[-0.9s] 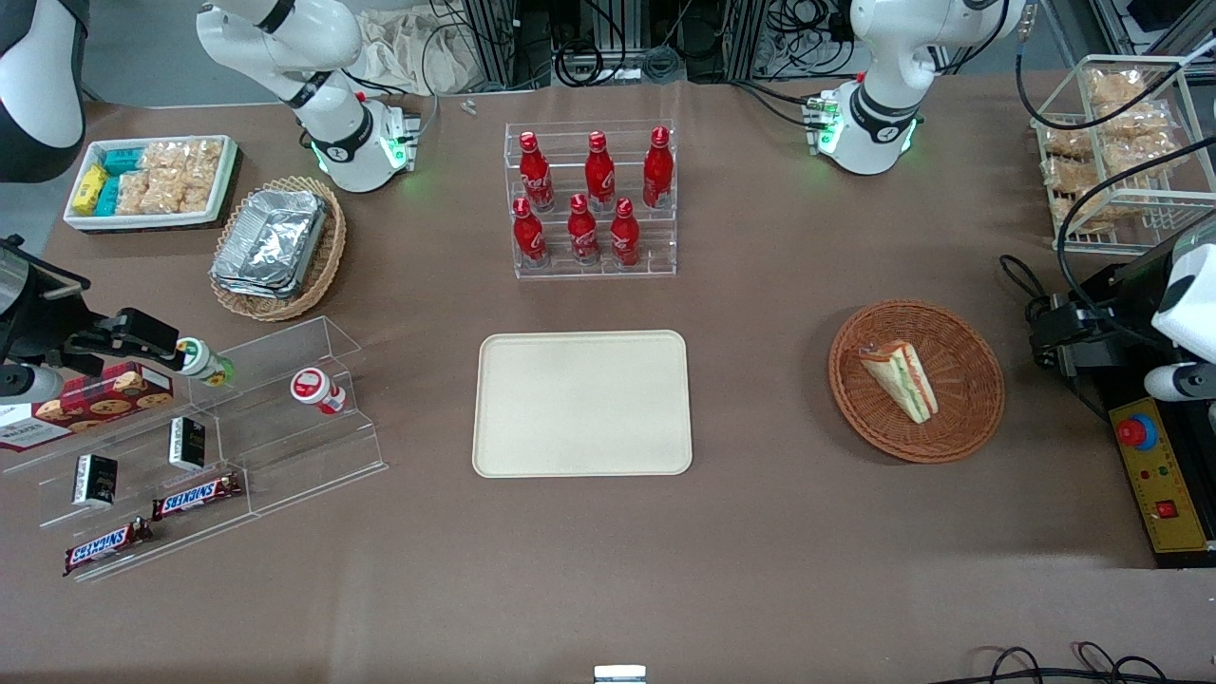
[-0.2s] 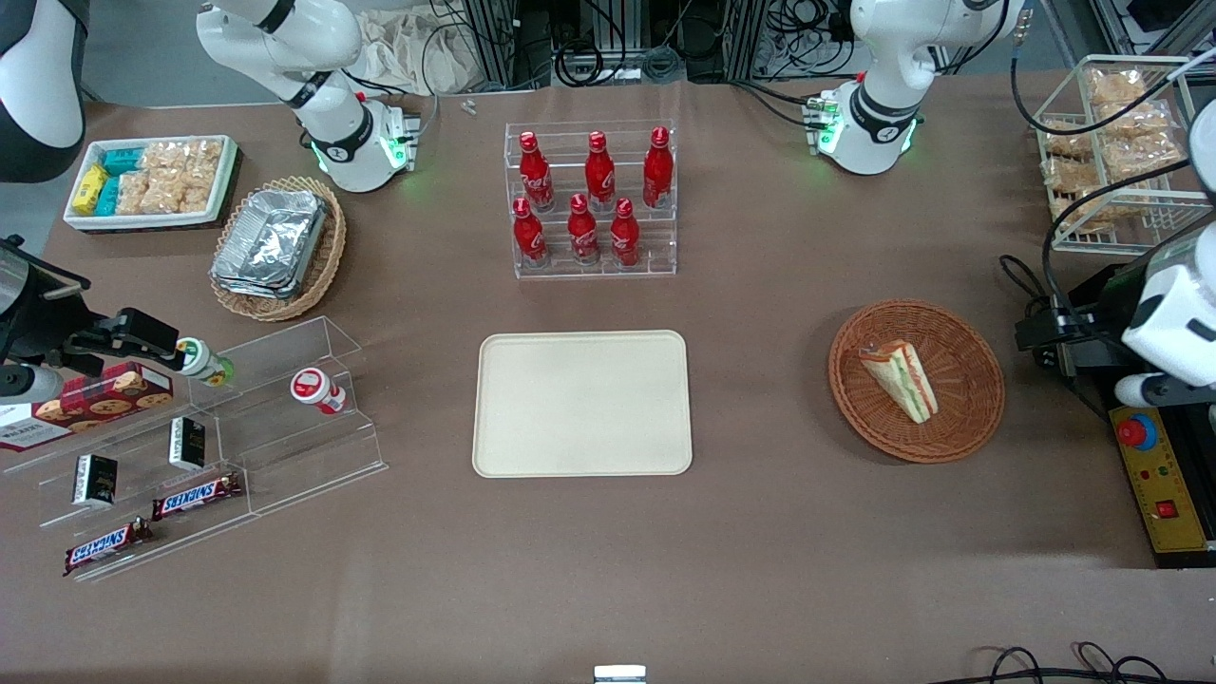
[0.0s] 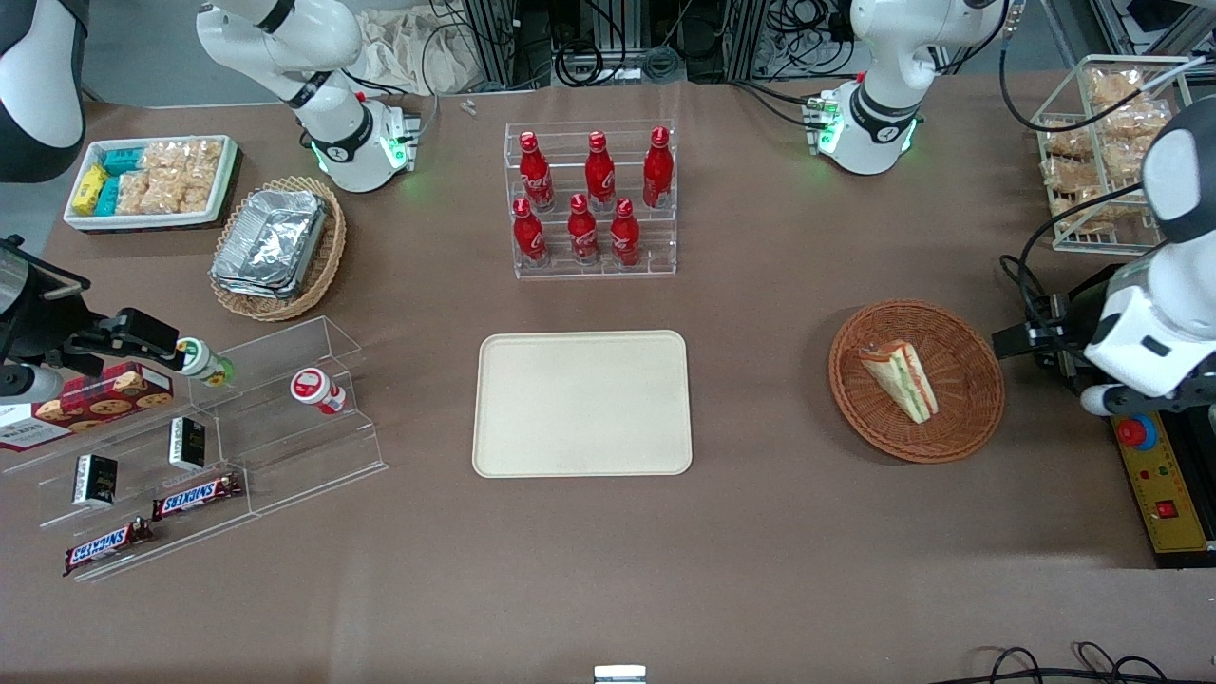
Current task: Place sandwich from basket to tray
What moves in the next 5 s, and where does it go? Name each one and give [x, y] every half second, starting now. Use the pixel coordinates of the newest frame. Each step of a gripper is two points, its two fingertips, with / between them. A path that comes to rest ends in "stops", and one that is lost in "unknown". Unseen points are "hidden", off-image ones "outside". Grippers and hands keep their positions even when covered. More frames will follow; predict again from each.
triangular sandwich: [901, 380] [901, 380] [901, 380] [901, 380] [900, 381] [907, 370] [944, 356] [907, 346] [800, 346] hidden hidden
gripper: [999, 354]/[1070, 344] [931, 351]/[989, 337] [901, 362]/[949, 341] [887, 374]/[931, 351] [888, 377]/[915, 361] [904, 365]/[912, 360] [950, 352]/[958, 347] [923, 329]/[933, 325] [787, 331]/[797, 329] [669, 367]/[678, 368] [659, 376]/[667, 377]

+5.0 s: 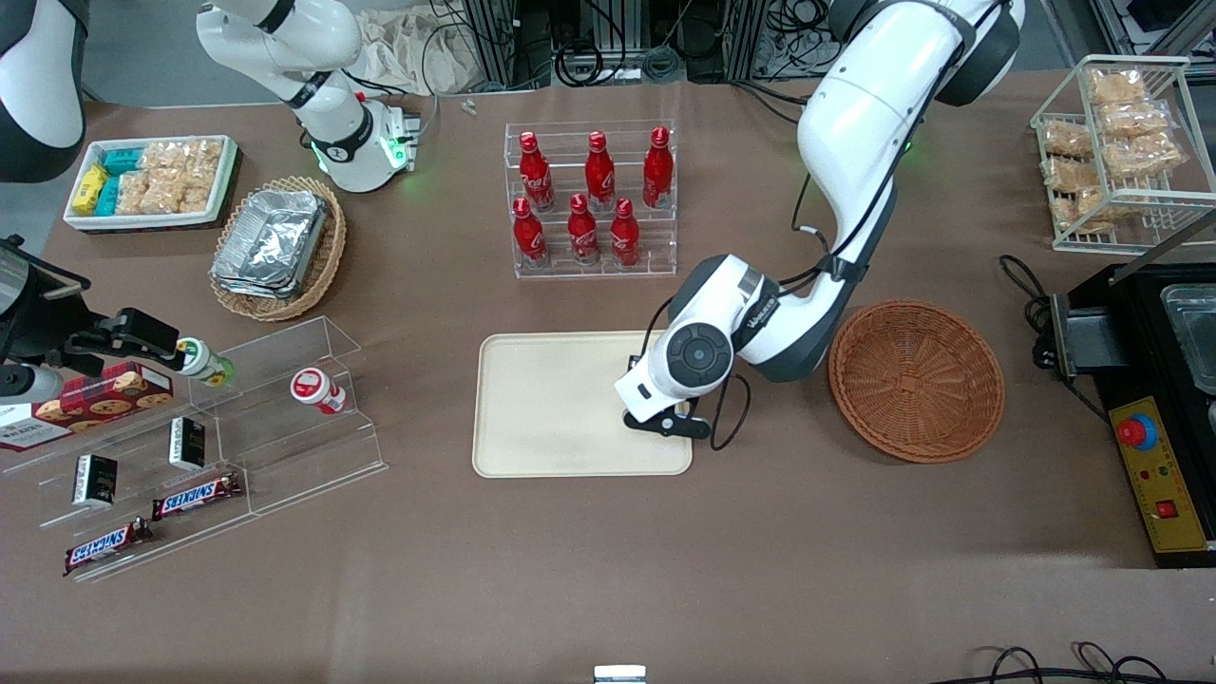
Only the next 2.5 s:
gripper: [659, 376]/[667, 377] [653, 383]/[667, 385] [659, 377]/[711, 378] [783, 374]/[849, 372] [937, 357]/[1012, 360] [1019, 336]/[1101, 333]

